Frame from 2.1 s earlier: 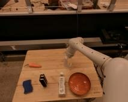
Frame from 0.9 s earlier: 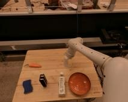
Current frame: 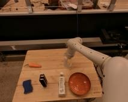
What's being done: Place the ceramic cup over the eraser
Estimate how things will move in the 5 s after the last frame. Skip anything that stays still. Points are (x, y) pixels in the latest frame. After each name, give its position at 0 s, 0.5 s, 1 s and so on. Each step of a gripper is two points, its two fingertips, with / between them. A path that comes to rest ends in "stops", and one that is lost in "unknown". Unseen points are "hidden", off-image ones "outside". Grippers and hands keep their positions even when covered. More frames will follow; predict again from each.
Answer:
white ceramic cup: (67, 63) (67, 63) (68, 63) (68, 62) (69, 60) (69, 59) (70, 58) (69, 58) (69, 58) stops
robot's right gripper: (67, 63)/(65, 57) (66, 60)/(66, 59) (66, 60)/(66, 59) (66, 60)/(66, 59) (66, 60)/(66, 59) (66, 60)/(66, 59) (69, 53)/(68, 53) (69, 54)/(68, 51) (69, 55)/(66, 48) (70, 58)/(65, 47) (69, 55)/(66, 46)

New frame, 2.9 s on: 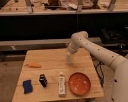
white ceramic cup: (70, 58) (69, 58) (69, 58) (68, 58) (68, 58) (67, 58) (67, 58) (66, 58) (66, 58) stops
robot's right gripper: (69, 54)/(68, 54) (69, 53)/(68, 51) (69, 55)/(66, 49) (70, 57)/(65, 47) (69, 55)/(66, 46) (69, 58)/(65, 46) (69, 58)/(64, 47) (68, 58)/(63, 47) (67, 58)/(62, 48) (66, 59)/(62, 48) (66, 59)/(62, 48)

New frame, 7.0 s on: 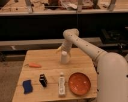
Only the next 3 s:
robot's right gripper: (69, 57)/(57, 53) (67, 55)/(55, 54) (68, 54)/(56, 53) (68, 54)/(56, 54) (69, 55)/(57, 54) (69, 56)/(57, 55) (68, 56)/(60, 55)

